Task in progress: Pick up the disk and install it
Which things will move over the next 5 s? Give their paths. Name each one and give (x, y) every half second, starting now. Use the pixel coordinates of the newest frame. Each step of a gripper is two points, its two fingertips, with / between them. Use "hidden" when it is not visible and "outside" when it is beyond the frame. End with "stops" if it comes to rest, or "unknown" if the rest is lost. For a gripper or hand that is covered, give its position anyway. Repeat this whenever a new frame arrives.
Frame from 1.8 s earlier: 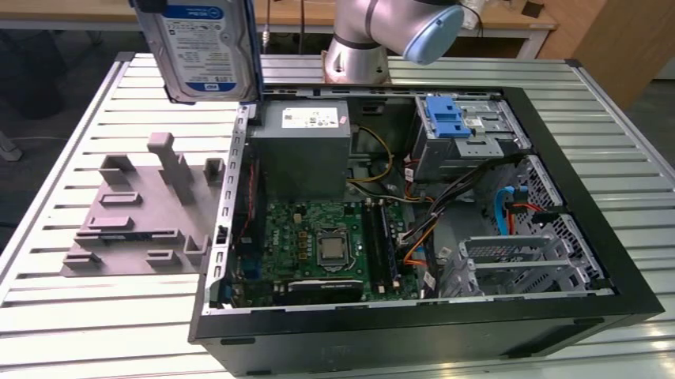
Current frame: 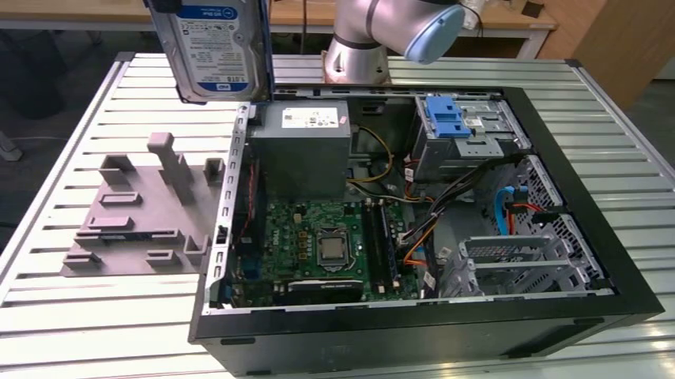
hard disk in blue caddy: (213, 41) (218, 41) (221, 41) (224, 41) (226, 41) (229, 43) (232, 46) (236, 49) (248, 52) (266, 54) (277, 58)
black two-finger gripper: (168, 11)/(171, 2) (172, 11)/(175, 2) (176, 11)/(179, 2) (179, 11)/(182, 2) (181, 11)/(185, 2) (185, 13)/(188, 4) (188, 17)/(191, 8) (192, 21)/(195, 11) (205, 25)/(208, 14) (225, 27)/(227, 16) (238, 32)/(240, 21)

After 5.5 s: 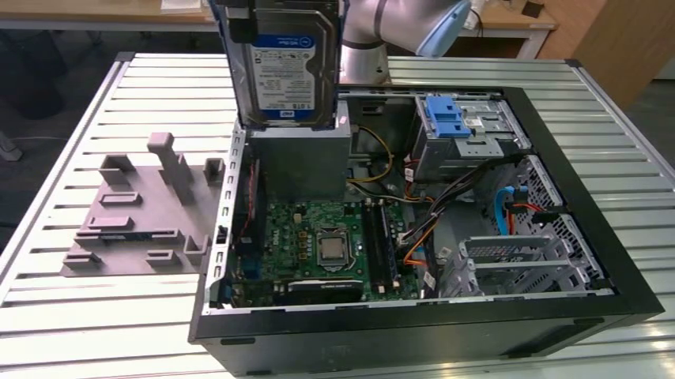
hard disk in blue caddy: (283, 65) (303, 66) (321, 68) (329, 77) (343, 86) (358, 94) (367, 94) (373, 95) (373, 95) (374, 96) (376, 101)
black two-finger gripper: (243, 41)/(245, 29) (265, 42)/(267, 31) (285, 46)/(286, 34) (293, 59)/(294, 46) (308, 69)/(309, 56) (324, 77)/(324, 64) (333, 78)/(333, 65) (341, 79)/(341, 66) (341, 79)/(341, 66) (341, 80)/(341, 67) (342, 86)/(342, 73)

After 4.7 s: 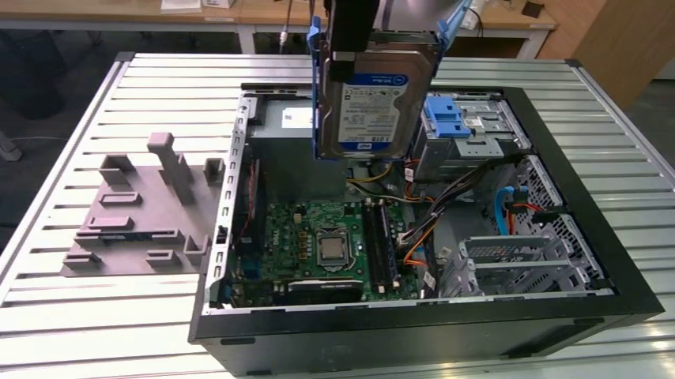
hard disk in blue caddy: (374, 96) (377, 104) (380, 114) (382, 125) (385, 136) (391, 145) (410, 148) (428, 151) (447, 155) (459, 157) (467, 160)
black two-finger gripper: (342, 80)/(342, 67) (343, 90)/(343, 77) (344, 100)/(344, 87) (346, 112)/(346, 98) (348, 123)/(348, 109) (353, 133)/(353, 119) (373, 137)/(373, 122) (394, 140)/(392, 126) (414, 144)/(412, 129) (427, 147)/(425, 133) (435, 151)/(432, 136)

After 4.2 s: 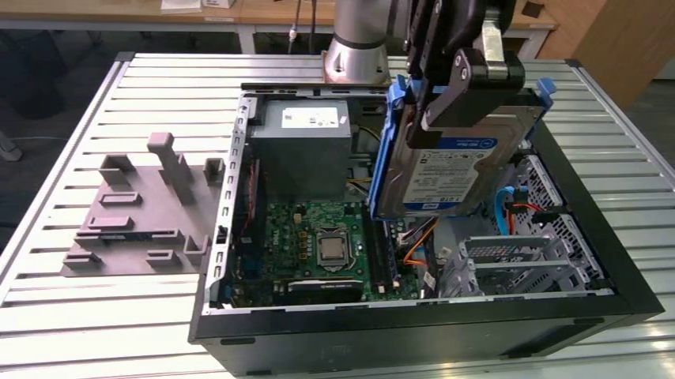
hard disk in blue caddy: (455, 156) (462, 158) (470, 160) (477, 163) (487, 169) (496, 175) (506, 182) (518, 187) (535, 190) (551, 192) (557, 196)
black two-finger gripper: (422, 145)/(420, 131) (430, 149)/(428, 134) (438, 152)/(436, 137) (447, 155)/(444, 140) (457, 162)/(454, 147) (468, 170)/(465, 154) (480, 178)/(476, 162) (494, 183)/(490, 167) (515, 186)/(509, 170) (535, 189)/(529, 173) (542, 192)/(536, 177)

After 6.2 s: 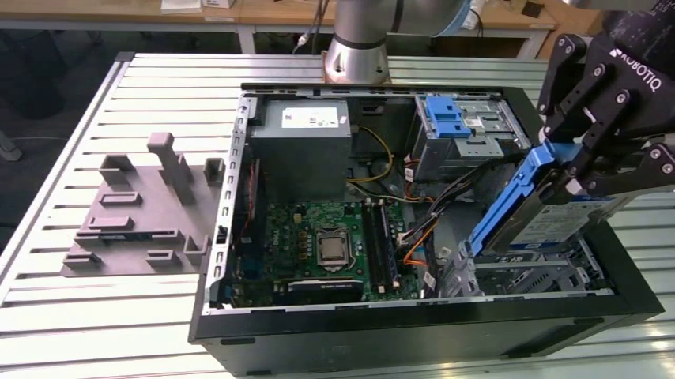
hard disk in blue caddy: (565, 204) (564, 207) (562, 209) (560, 211) (557, 214) (553, 218) (546, 224) (540, 230) (535, 236) (530, 240) (526, 244)
black two-finger gripper: (552, 201)/(545, 185) (550, 203)/(544, 188) (548, 206)/(542, 190) (545, 208)/(539, 193) (542, 212)/(536, 196) (538, 216)/(533, 201) (532, 223)/(526, 208) (526, 229)/(520, 214) (520, 235)/(515, 220) (516, 241)/(510, 226) (512, 245)/(507, 231)

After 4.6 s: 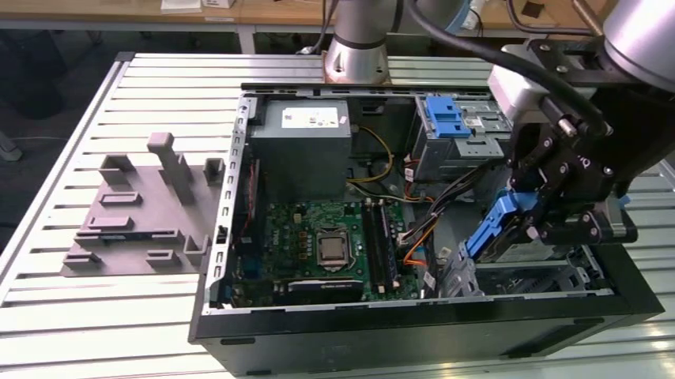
hard disk in blue caddy: (529, 241) (525, 245) (521, 250) (518, 252) (515, 257) (511, 262) (508, 267) (504, 273) stops
black two-finger gripper: (515, 242)/(509, 227) (510, 246)/(506, 232) (506, 250)/(502, 236) (504, 253)/(499, 239) (502, 254)/(498, 240) (502, 255)/(496, 240) (501, 256)/(494, 240) (500, 257)/(493, 240) (502, 261)/(490, 234) stops

